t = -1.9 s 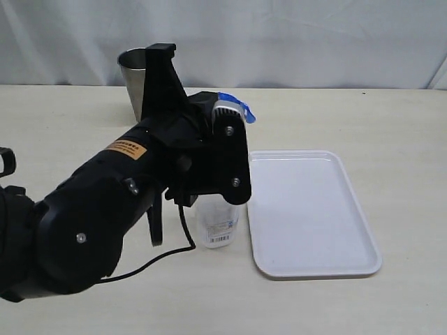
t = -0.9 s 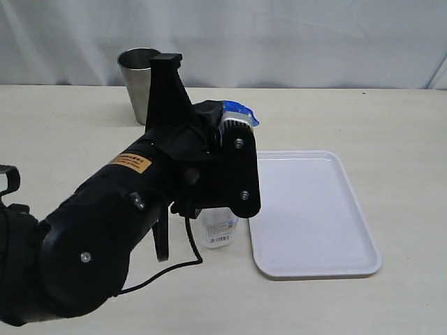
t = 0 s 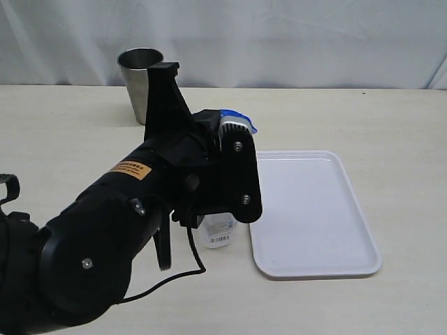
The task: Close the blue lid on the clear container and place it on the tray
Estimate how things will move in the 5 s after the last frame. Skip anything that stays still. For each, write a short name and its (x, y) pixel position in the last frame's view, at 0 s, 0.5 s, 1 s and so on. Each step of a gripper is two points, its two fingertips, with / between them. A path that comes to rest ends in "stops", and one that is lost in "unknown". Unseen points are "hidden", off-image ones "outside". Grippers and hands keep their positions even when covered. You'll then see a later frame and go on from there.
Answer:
blue lid: (216, 121) (214, 127) (218, 133) (220, 138) (221, 143) (220, 147) (214, 148) (212, 148) (215, 151) (217, 155) (214, 156)
robot's left gripper: (216, 114)/(216, 117) (214, 123)/(214, 125) (218, 129)/(219, 131) (222, 140)/(222, 143) (224, 156)/(225, 158) (231, 171)/(231, 173) (222, 168)/(223, 171) (223, 171)/(223, 174) (226, 176)/(226, 178) (225, 180)/(226, 182) (225, 182)/(225, 184)

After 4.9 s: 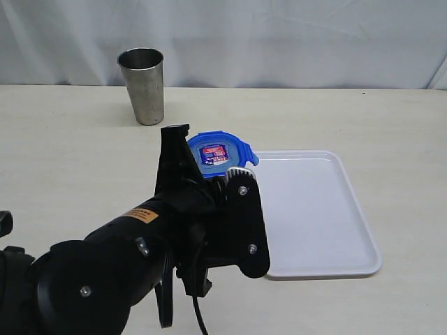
robot's left gripper: (225, 182)/(225, 184) (225, 182)/(225, 184) (222, 164)/(228, 205) (214, 161)/(224, 212) (200, 165)/(212, 206) (187, 119)/(187, 119) (147, 76)/(147, 76) (152, 139)/(152, 139) (162, 161)/(162, 161) (177, 180)/(177, 180) (177, 180)/(177, 180)
robot's right gripper: outside outside outside outside outside outside outside outside outside (376, 99)/(380, 98) (267, 137)/(268, 136)

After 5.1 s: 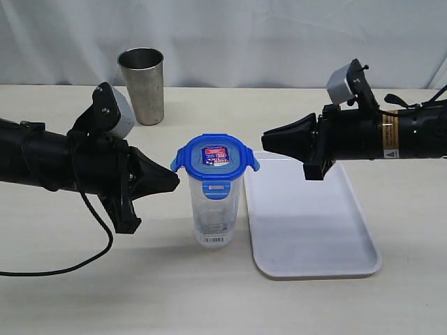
blue lid: (215, 159) (215, 159) (215, 159) (215, 159) (215, 159) (209, 158) (203, 157) (207, 157) (212, 160) stops
robot's left gripper: (177, 180)/(177, 180) (177, 180)/(177, 180) (177, 180)/(177, 180) (175, 182)/(175, 182) (159, 155)/(159, 155) (161, 132)/(161, 132) (164, 143)/(164, 143) (158, 149)/(158, 149) (152, 157)/(152, 157) (44, 116)/(44, 116) (102, 135)/(102, 135)
robot's right gripper: (263, 142)/(264, 140) (265, 172)/(265, 170) (260, 157)/(261, 155) (258, 160)/(259, 159) (258, 159)/(259, 157) (254, 148)/(255, 146) (240, 159)/(242, 157) (249, 156)/(250, 154) (262, 126)/(263, 124) (264, 84)/(266, 82) (241, 95)/(243, 93)

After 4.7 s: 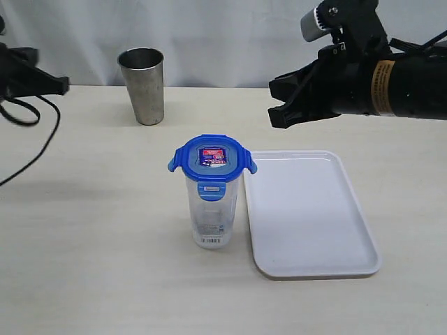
blue lid: (212, 160) (212, 160) (213, 159) (214, 159) (215, 157) (215, 158) (217, 161) (217, 159) (204, 144) (199, 137) (199, 139)
clear plastic container: (212, 203) (212, 203) (213, 203) (213, 202) (214, 199) (214, 199) (214, 199) (214, 198) (204, 188) (200, 183) (200, 184)
robot's left gripper: (40, 56)/(40, 56) (120, 171)/(120, 171) (171, 172)/(183, 222) (205, 174)/(217, 227) (227, 173)/(238, 228) (227, 172)/(239, 226) (227, 171)/(239, 225) (228, 178)/(237, 218) (210, 165)/(226, 194) stops
robot's right gripper: (271, 86)/(274, 85) (239, 96)/(241, 94) (238, 97)/(240, 96) (238, 105)/(241, 103) (242, 111)/(247, 108) (270, 74)/(295, 73) (291, 66)/(318, 67) (217, 71)/(239, 71) outside (237, 66)/(257, 70) (214, 129)/(234, 132)

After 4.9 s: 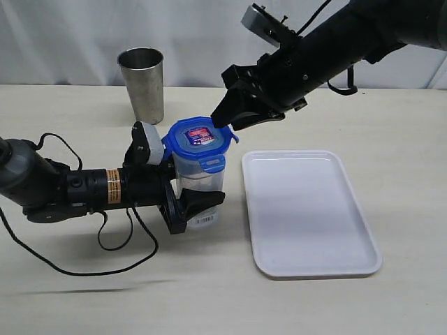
blue lid: (200, 140) (196, 139) (188, 138) (193, 139) (197, 140) (197, 140) (194, 140) (189, 136) (187, 138) (199, 172) (205, 190)
clear plastic container: (200, 184) (199, 184) (193, 181) (197, 183) (200, 185) (199, 185) (198, 185) (194, 179) (191, 177) (196, 191) (199, 197)
robot's left gripper: (210, 166)/(225, 197) (210, 167)/(225, 198) (206, 165)/(221, 195) (208, 166)/(222, 197) (210, 168)/(225, 198) (210, 168)/(225, 198) (210, 168)/(225, 198) (206, 164)/(221, 193) (202, 160)/(219, 187) (209, 163)/(221, 198) (226, 183)/(224, 229)
robot's right gripper: (214, 123)/(234, 126) (212, 144)/(231, 148) (202, 152)/(216, 156) (207, 147)/(227, 153) (211, 128)/(221, 112) (219, 167)/(216, 140) (216, 176)/(212, 148) (211, 177)/(205, 151) (202, 171)/(197, 145) (202, 182)/(200, 155) (214, 167)/(222, 147)

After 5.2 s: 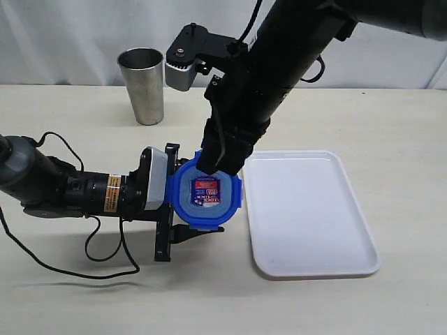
blue lid: (205, 193) (203, 197) (200, 200) (212, 172) (223, 159) (224, 149) (224, 145) (226, 143) (228, 142) (224, 140) (215, 140)
clear plastic container: (200, 198) (198, 200) (196, 202) (202, 188) (206, 181) (204, 174) (203, 171) (203, 170) (203, 168) stops
robot's left gripper: (226, 183)/(224, 229) (226, 186)/(224, 232) (226, 187)/(224, 233) (222, 179)/(225, 222) (218, 173)/(225, 212) (215, 170)/(224, 208) (210, 163)/(222, 198) stops
robot's right gripper: (203, 172)/(209, 152) (202, 183)/(208, 164) (198, 194)/(206, 178) (207, 166)/(217, 151) (244, 150)/(256, 137) (259, 138)/(274, 126) (199, 131)/(225, 120) (193, 135)/(217, 122) (194, 149)/(215, 134) (201, 151)/(216, 137) (159, 124)/(176, 108)

